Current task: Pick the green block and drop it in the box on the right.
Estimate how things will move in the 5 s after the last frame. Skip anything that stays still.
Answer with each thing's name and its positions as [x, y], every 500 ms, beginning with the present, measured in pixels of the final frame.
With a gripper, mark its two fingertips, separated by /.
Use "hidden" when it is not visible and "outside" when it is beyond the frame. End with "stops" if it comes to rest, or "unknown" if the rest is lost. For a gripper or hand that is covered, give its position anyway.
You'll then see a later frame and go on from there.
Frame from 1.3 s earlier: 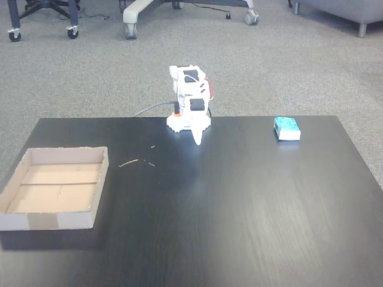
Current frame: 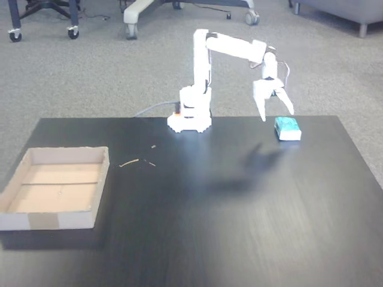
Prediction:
green-blue block: [287, 129] [287, 129] [248, 96] [155, 87] [78, 126] [56, 163] [50, 181] stops
white robot gripper: [264, 121]/[293, 114] [274, 136]/[305, 127] [236, 102]/[261, 95] [149, 90]/[155, 83] [78, 126]/[71, 124] [79, 141]/[75, 133] [123, 119]/[122, 104] [186, 112]/[186, 111] [193, 144]/[193, 145] [198, 143]/[198, 145] [198, 143]/[198, 145]

